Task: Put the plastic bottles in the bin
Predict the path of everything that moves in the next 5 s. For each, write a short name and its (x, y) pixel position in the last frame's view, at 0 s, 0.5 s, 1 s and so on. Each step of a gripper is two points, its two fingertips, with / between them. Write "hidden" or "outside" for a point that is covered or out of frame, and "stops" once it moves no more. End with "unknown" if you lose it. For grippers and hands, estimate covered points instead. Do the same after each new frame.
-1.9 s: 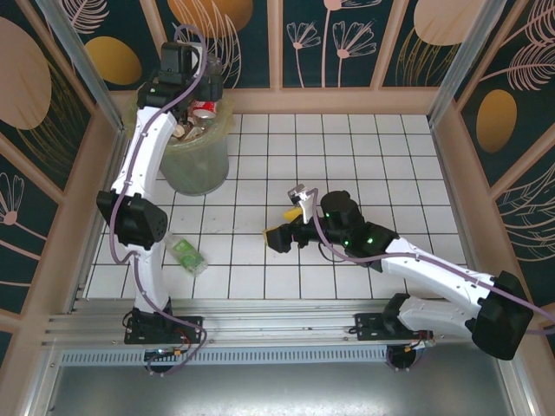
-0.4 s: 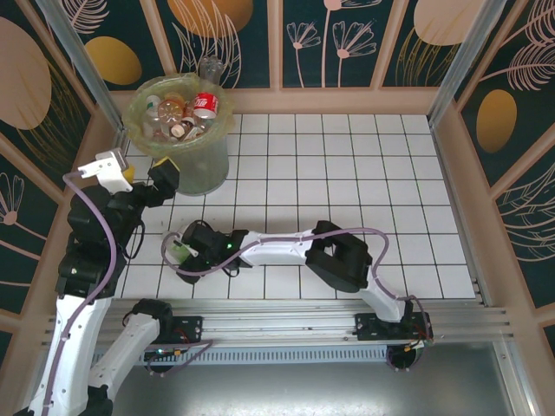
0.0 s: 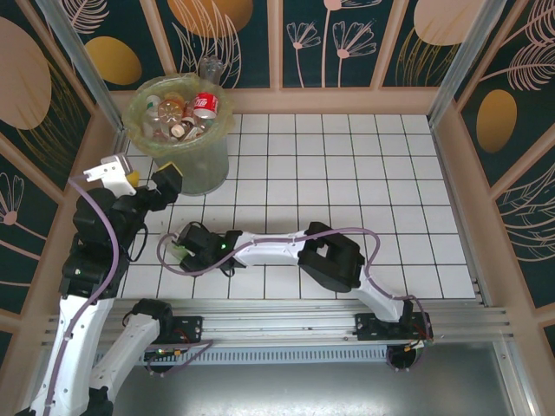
clear bottle with green label: (183, 252) (222, 205) (229, 191) (225, 190) (198, 164) (166, 131) (146, 114) (139, 110) (140, 110) (140, 110) hidden
robot's left gripper: (138, 172)/(171, 164) (176, 179)/(199, 173) (204, 192)/(218, 179) (219, 191)/(228, 180) (213, 170)/(221, 162) (151, 94)/(170, 88) (111, 90)/(132, 84) (121, 91)/(143, 86) (133, 96)/(158, 90) (136, 80)/(163, 72) (184, 74)/(207, 69)
robot's right gripper: (189, 264)/(199, 251) (228, 226)/(240, 219) (233, 210)/(245, 203) (230, 210)/(241, 202) (223, 212)/(245, 195) (252, 201)/(275, 185) (261, 194)/(286, 180) stops

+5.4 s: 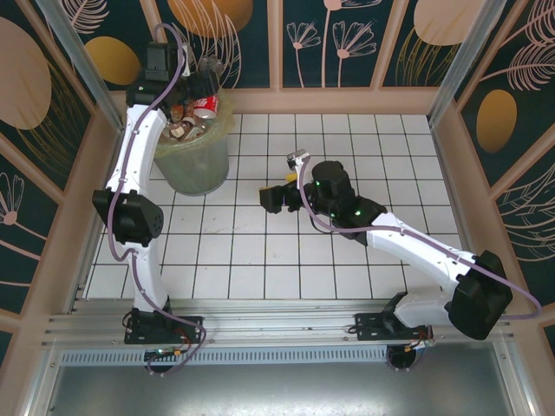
cola bottle with red label: (206, 97) (206, 94) (200, 88) (191, 84) (193, 96) (194, 107) stops
robot's left gripper: (190, 87)/(211, 82) (198, 98)/(216, 93) (195, 88)/(210, 83) (180, 85)/(199, 78) (182, 98)/(202, 91) (181, 98)/(203, 91) (176, 92)/(199, 85) (163, 94)/(197, 88) (165, 165)/(196, 162) (158, 200)/(188, 190) (153, 199)/(185, 193)
robot's right gripper: (261, 190)/(286, 178) (262, 191)/(287, 179) (262, 191)/(287, 179) (263, 195)/(287, 183) (263, 195)/(288, 184) (263, 195)/(288, 184) (264, 196)/(288, 184) (293, 178)/(321, 170) (342, 180)/(374, 180) (382, 195)/(413, 203) (383, 195)/(413, 203)

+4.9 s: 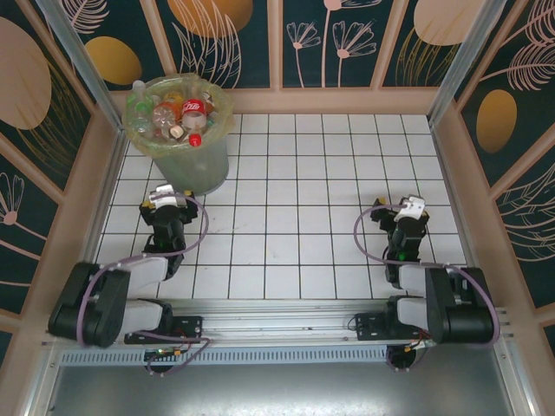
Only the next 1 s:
robot's right gripper: (384, 199)/(414, 207) (379, 187)/(408, 193) (378, 186)/(407, 193)

